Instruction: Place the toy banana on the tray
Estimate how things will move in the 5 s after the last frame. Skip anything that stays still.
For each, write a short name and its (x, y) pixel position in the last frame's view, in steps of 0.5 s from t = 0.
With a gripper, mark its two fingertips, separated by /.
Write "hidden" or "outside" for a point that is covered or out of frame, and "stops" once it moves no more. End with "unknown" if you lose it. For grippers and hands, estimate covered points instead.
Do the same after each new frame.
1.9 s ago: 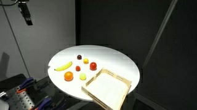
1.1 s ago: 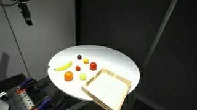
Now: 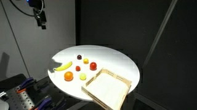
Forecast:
gripper: (44, 29)/(40, 27) (51, 35)/(45, 31) (59, 40)/(53, 36) (65, 46)/(58, 43) (67, 52)/(61, 49) (67, 55)/(61, 52) (67, 56)/(61, 52) (66, 57)/(61, 54) (65, 60)/(60, 57) (67, 64)/(62, 61) (68, 66)/(62, 63)

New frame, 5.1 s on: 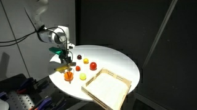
yellow toy banana: (64, 67) (64, 67) (65, 67) (63, 67) (63, 61) (65, 56) (71, 53) (76, 55) (81, 56) (84, 57) (84, 57)
gripper: (68, 67)/(62, 63) (69, 68)/(64, 65) (69, 68)/(66, 67) (67, 68)/(64, 67) (66, 62)/(64, 61) (69, 57)/(67, 55) (74, 55)/(72, 53) (79, 56)/(77, 54) (82, 58)/(81, 56) (84, 60)/(84, 58) (85, 60)/(84, 57)

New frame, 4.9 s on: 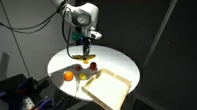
yellow toy banana: (84, 57) (84, 57) (84, 58) (85, 57) (89, 56) (96, 57) (103, 59) (105, 64) (106, 70) (106, 77) (105, 84)
gripper: (85, 60)/(84, 57) (85, 60)/(84, 57) (85, 60)/(84, 57) (85, 60)/(84, 58) (89, 58)/(89, 56) (96, 59)/(95, 57) (103, 62)/(102, 59) (106, 66)/(106, 63) (107, 73)/(107, 70) (107, 77)/(107, 74) (107, 78)/(107, 74)

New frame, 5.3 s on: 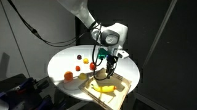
yellow toy banana: (104, 89) (105, 97) stops
gripper: (108, 78)/(107, 73) (109, 77)/(108, 70) (108, 72)/(106, 65) (105, 66)/(101, 61) (101, 64)/(97, 58) (94, 61)/(89, 55) (86, 58)/(81, 53) (84, 54)/(78, 49) (82, 49)/(76, 45) (80, 47)/(74, 43) (80, 47)/(74, 43)

